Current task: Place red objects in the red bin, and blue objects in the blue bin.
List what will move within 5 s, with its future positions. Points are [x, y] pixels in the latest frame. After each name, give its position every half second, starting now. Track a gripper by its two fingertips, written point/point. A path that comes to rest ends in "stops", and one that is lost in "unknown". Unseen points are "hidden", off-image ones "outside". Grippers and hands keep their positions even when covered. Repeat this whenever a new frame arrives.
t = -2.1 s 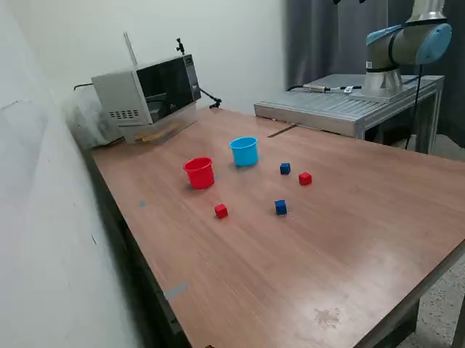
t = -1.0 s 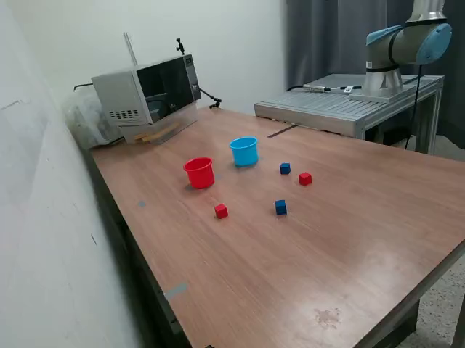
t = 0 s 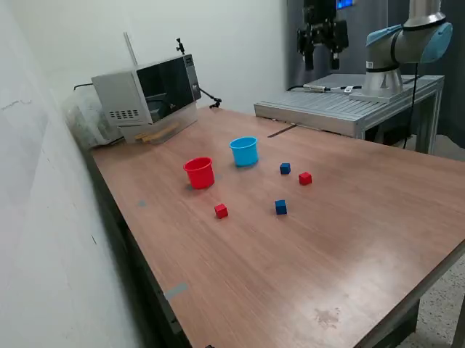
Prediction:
blue cube: [285, 168] [285, 168] [285, 168] [285, 168] [285, 168] [285, 168] [285, 168] [285, 168] [285, 168] [273, 146] [257, 125]
gripper: [311, 67]/[334, 66] [307, 124]/[332, 128] [284, 141]/[310, 142] [280, 149]/[306, 150] [280, 159]/[307, 160] [276, 165]/[302, 167] [272, 165]/[298, 167] [270, 164]/[296, 166] [279, 169]/[289, 169] [280, 164]/[280, 164] [255, 124]/[255, 124]

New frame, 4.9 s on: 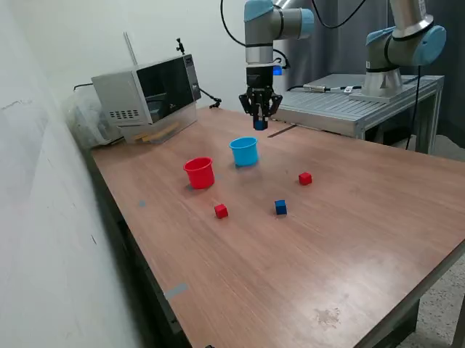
blue cube: [260, 125] [245, 125] hidden hidden hidden hidden hidden hidden hidden hidden hidden
blue cube: [280, 207] [280, 207] [280, 207] [280, 207] [280, 207] [280, 207] [280, 207] [280, 207] [280, 207] [259, 174] [238, 140]
gripper: [261, 128]/[261, 128] [246, 128]/[246, 128] [247, 133]/[247, 133] [239, 123]/[258, 125] [277, 81]/[305, 80] [299, 87]/[325, 87] [290, 168]/[307, 183] [279, 196]/[293, 215] [283, 211]/[283, 211] [273, 182]/[273, 182] [241, 132]/[241, 132]

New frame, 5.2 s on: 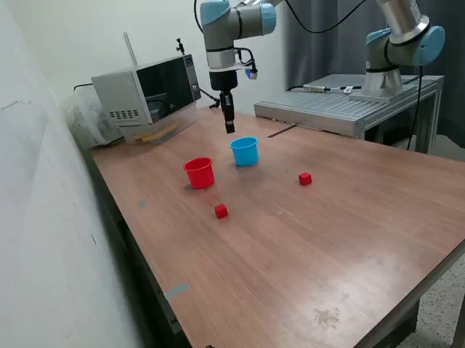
red cube: [305, 178] [305, 178] [305, 178] [305, 178] [305, 178] [305, 178] [305, 178] [305, 178] [305, 178] [305, 176] [296, 157]
gripper: [231, 129]/[231, 129] [236, 131]/[236, 131] [246, 134]/[246, 134] [243, 124]/[246, 135] [265, 93]/[275, 100] [312, 82]/[335, 84] [306, 132]/[329, 139] [305, 162]/[326, 172] [299, 168]/[318, 179] [306, 178]/[306, 178] [304, 158]/[304, 158]

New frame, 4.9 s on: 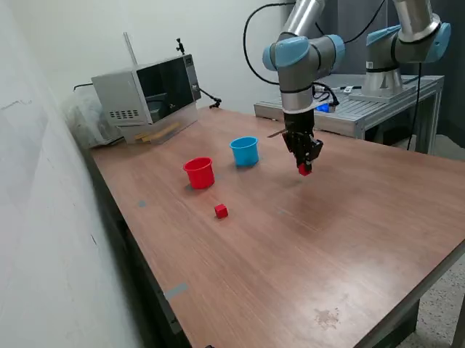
red cube: [304, 169] [261, 110] [208, 125] [200, 146] hidden hidden hidden hidden hidden hidden hidden
gripper: [306, 167]/[306, 167] [259, 108]/[259, 108] [201, 125]/[201, 125] [198, 152]/[198, 152] [196, 156]/[196, 156] [198, 134]/[204, 143] [230, 71]/[243, 74] [251, 52]/[272, 51] [259, 124]/[283, 131] [239, 174]/[256, 187] [230, 188]/[245, 203]

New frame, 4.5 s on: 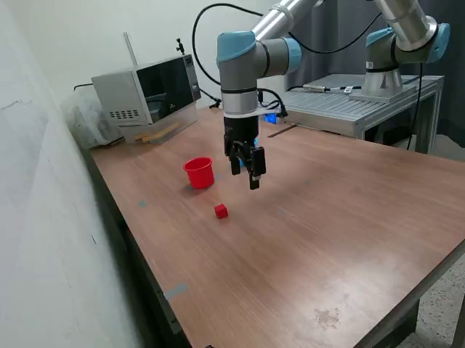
red cube: [221, 211] [221, 211] [221, 211] [219, 204] [217, 196] [216, 189] [197, 141] [192, 137] [197, 153] hidden hidden
gripper: [239, 174]/[256, 187] [230, 188]/[245, 203] [224, 197]/[238, 213] [217, 197]/[228, 212] [226, 210]/[226, 210] [221, 190]/[221, 190] [198, 131]/[198, 131] [195, 136]/[195, 136] [200, 152]/[200, 152] [197, 144]/[205, 154] [236, 80]/[252, 85]

